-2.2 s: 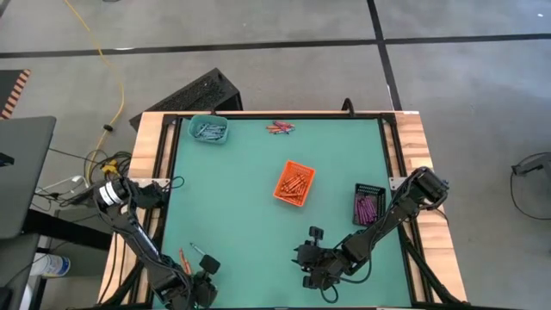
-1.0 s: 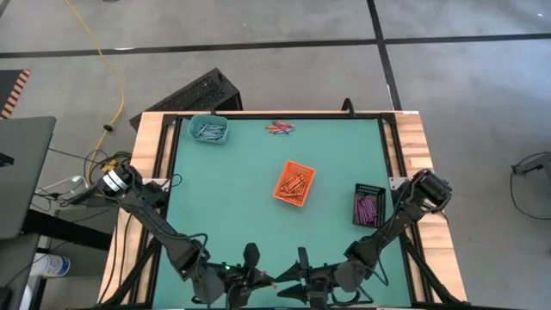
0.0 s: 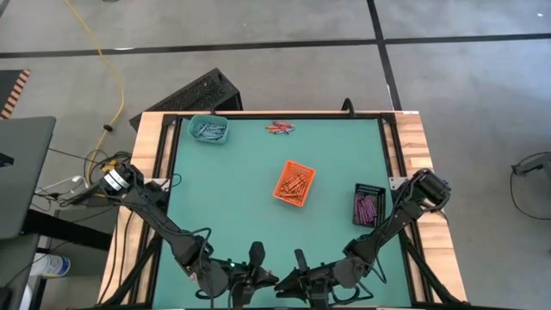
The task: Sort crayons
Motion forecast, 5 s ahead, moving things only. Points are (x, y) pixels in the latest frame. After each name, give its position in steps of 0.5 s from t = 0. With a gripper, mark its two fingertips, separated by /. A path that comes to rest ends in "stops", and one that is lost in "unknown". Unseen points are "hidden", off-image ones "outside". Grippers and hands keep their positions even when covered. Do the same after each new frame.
orange crayon: (274, 279) (274, 278) (276, 251) (280, 223) hidden hidden hidden (290, 186) stops
orange crayon: hidden hidden hidden hidden (183, 261) hidden hidden hidden hidden (179, 262) (221, 266)
robot's left gripper: (279, 282)/(279, 282) (279, 280)/(278, 282) (272, 257)/(269, 269) (238, 263)/(235, 275) (210, 272)/(207, 285) (198, 276)/(195, 288) (194, 265)/(191, 277) (194, 274)/(191, 281) (195, 276)/(193, 281) (207, 274)/(207, 274) (235, 270)/(235, 271)
robot's right gripper: (277, 296)/(275, 291) (276, 293)/(276, 293) (274, 272)/(274, 272) (275, 223)/(275, 223) (284, 197)/(283, 197) (289, 191)/(287, 187) (290, 197)/(287, 189) (290, 212)/(287, 205) (290, 218)/(287, 211) (290, 219)/(287, 212) (294, 221)/(292, 215)

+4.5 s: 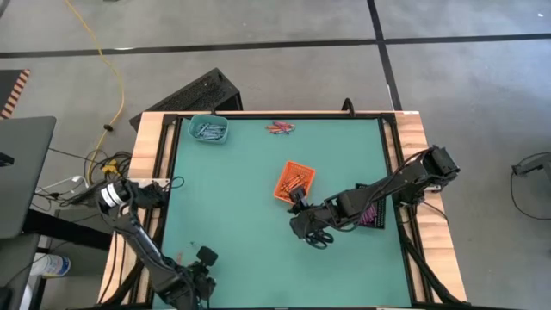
orange crayon: (179, 262) (221, 266) (260, 269) (277, 268) hidden (290, 177) (294, 183) stops
robot's left gripper: (207, 274)/(207, 274) (235, 270)/(235, 271) (264, 268)/(264, 268) (286, 265)/(286, 265) (305, 206)/(305, 206) (305, 163)/(305, 163) (299, 165)/(301, 168) (280, 197)/(280, 204) (228, 252)/(225, 261) (214, 268)/(214, 278) (198, 263)/(202, 271)
robot's right gripper: (290, 219)/(287, 212) (294, 221)/(292, 215) (295, 250)/(293, 242) (295, 260)/(294, 252) (313, 243)/(314, 235) (325, 255)/(326, 247) (326, 254)/(326, 247) (326, 255)/(326, 247) (324, 255)/(324, 247) (320, 253)/(320, 246) (318, 252)/(319, 245)

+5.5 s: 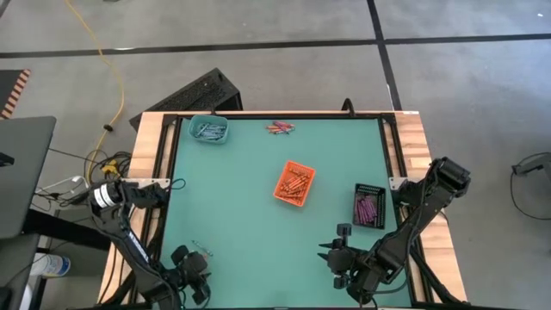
robot's left gripper: (202, 262)/(206, 269) (196, 264)/(200, 270) (199, 266)/(202, 274) (198, 244)/(198, 252) (204, 238)/(201, 245) (205, 244)/(204, 245) (211, 242)/(211, 242) (228, 209)/(228, 209) (228, 157)/(228, 157) (220, 127)/(220, 127) (212, 118)/(212, 119)
robot's right gripper: (318, 253)/(319, 245) (318, 253)/(318, 245) (318, 253)/(318, 245) (312, 252)/(313, 244) (307, 254)/(307, 246) (308, 254)/(308, 246) (308, 255)/(308, 247) (308, 255)/(308, 247) (309, 254)/(308, 246) (309, 242)/(309, 235) (306, 232)/(307, 225)

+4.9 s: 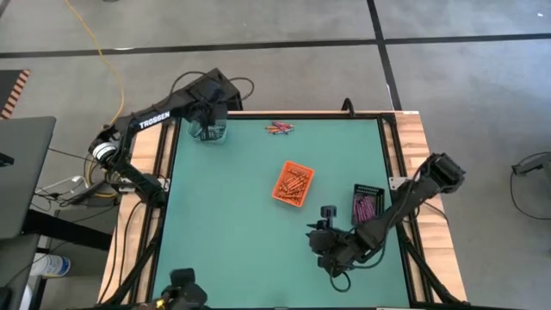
blue crayon: (284, 131) (284, 131) (284, 131) (284, 131) (284, 131) (284, 131) hidden hidden (282, 142) (283, 146) (283, 150)
robot's left gripper: (212, 118)/(212, 119) (213, 118)/(215, 126) (249, 141)/(251, 149) (260, 178)/(260, 188) (266, 196)/(265, 206) (268, 198)/(268, 208) stops
robot's right gripper: (307, 234)/(307, 227) (306, 228)/(307, 221) (300, 200)/(301, 193) (301, 170)/(302, 163) (289, 145)/(291, 139) (279, 122)/(281, 117) (279, 125)/(281, 120) (279, 130)/(281, 126) (280, 132)/(282, 129) stops

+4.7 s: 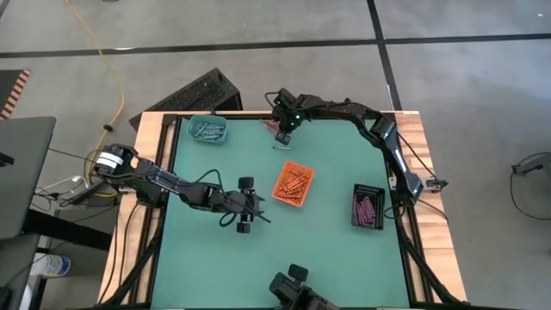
orange crayon: (274, 130) (270, 139) (266, 146) stops
robot's left gripper: (265, 200)/(264, 211) (265, 201)/(264, 211) (265, 200)/(264, 211) (263, 198)/(263, 208) (261, 197)/(261, 207) (261, 194)/(261, 204) (261, 187)/(261, 196) (261, 176)/(261, 185) (262, 152)/(263, 161) (257, 146)/(257, 155) (263, 142)/(262, 150)
robot's right gripper: (280, 132)/(280, 132) (281, 135)/(282, 133) (284, 136)/(284, 136) (284, 136)/(284, 136) (292, 137)/(292, 137) (320, 150)/(320, 150) (351, 176)/(351, 176) (379, 197)/(379, 197) (378, 195)/(378, 195) (377, 197)/(376, 197) (378, 200)/(372, 196)

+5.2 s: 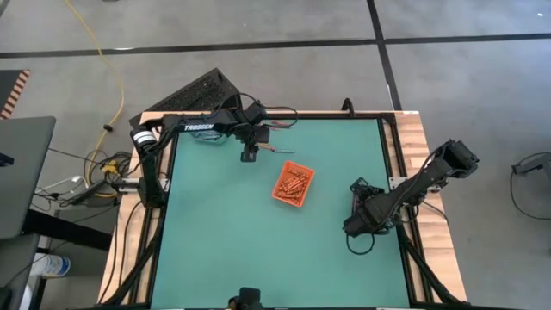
orange crayon: (266, 146) (266, 146) (265, 145) (266, 143) (268, 142) (269, 140) (270, 141) (267, 143) hidden hidden (292, 177)
robot's left gripper: (260, 141)/(259, 149) (260, 141)/(259, 149) (259, 143)/(259, 151) (261, 144)/(261, 150) (264, 141)/(266, 150) (263, 146)/(264, 149) (260, 150)/(260, 150) (261, 145)/(261, 145) (276, 159)/(276, 159) (288, 187)/(288, 187) (287, 183)/(288, 187)
robot's right gripper: (378, 199)/(372, 193) (375, 200)/(369, 193) (371, 202)/(366, 195) (369, 204)/(364, 197) (369, 206)/(364, 199) (369, 207)/(364, 200) (368, 207)/(364, 200) (367, 206)/(363, 199) (366, 205)/(362, 199) stops

